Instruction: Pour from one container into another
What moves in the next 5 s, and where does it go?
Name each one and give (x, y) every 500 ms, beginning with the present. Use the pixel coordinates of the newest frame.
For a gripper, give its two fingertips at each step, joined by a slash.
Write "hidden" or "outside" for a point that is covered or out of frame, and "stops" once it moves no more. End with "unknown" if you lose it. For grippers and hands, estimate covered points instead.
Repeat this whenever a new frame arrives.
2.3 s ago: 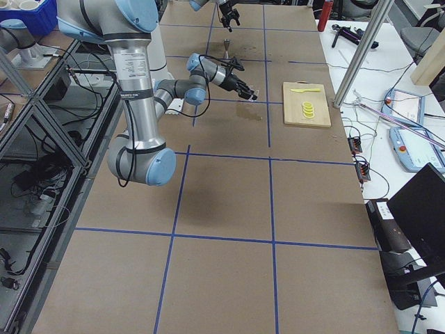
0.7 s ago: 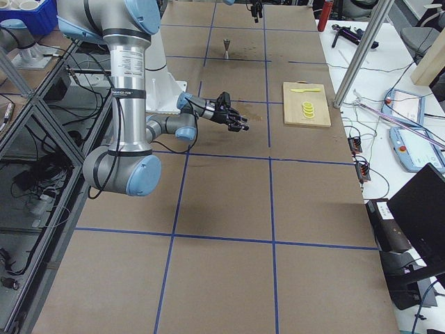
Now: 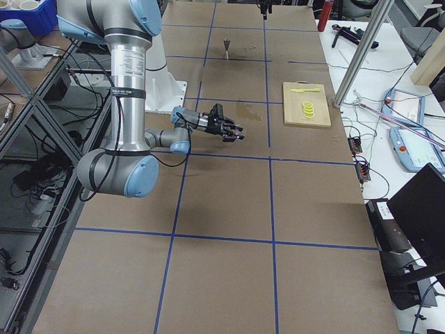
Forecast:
small clear glass cup: (239, 132) (236, 135) (234, 139) (232, 142) (231, 144) (231, 145) stops
robot's right gripper: (243, 131)/(244, 138) (239, 132)/(240, 139) (235, 137)/(236, 144) (235, 141)/(235, 148) (234, 143)/(235, 149) (234, 143)/(234, 150) (234, 144)/(234, 151) (233, 144)/(234, 151) (232, 142)/(233, 152) (231, 140)/(232, 152) (230, 138)/(231, 153)

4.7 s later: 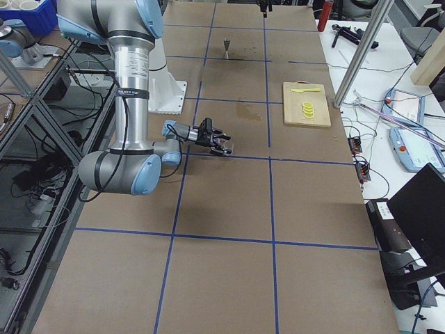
robot's left gripper: (271, 12)/(266, 18) (271, 12)/(266, 18) (271, 12)/(265, 18) (269, 12)/(264, 18) (266, 11)/(261, 17) (265, 4)/(260, 10) (262, 0)/(258, 5) outside stops
robot's right gripper: (231, 140)/(232, 152) (229, 138)/(230, 152) (221, 134)/(223, 150) (213, 140)/(215, 157) (221, 161)/(224, 180) (242, 186)/(248, 207) (257, 187)/(263, 210) (253, 191)/(258, 214) (249, 195)/(253, 218) stops

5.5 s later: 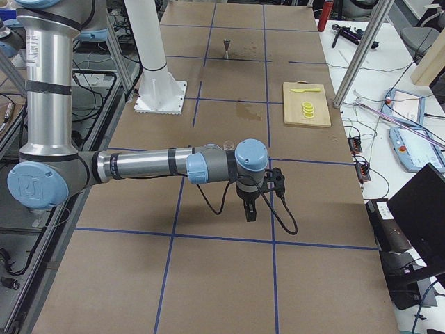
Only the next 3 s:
robot's left gripper: outside/(257, 1) outside/(257, 1) outside/(257, 1) outside/(255, 1) outside/(251, 2) outside outside

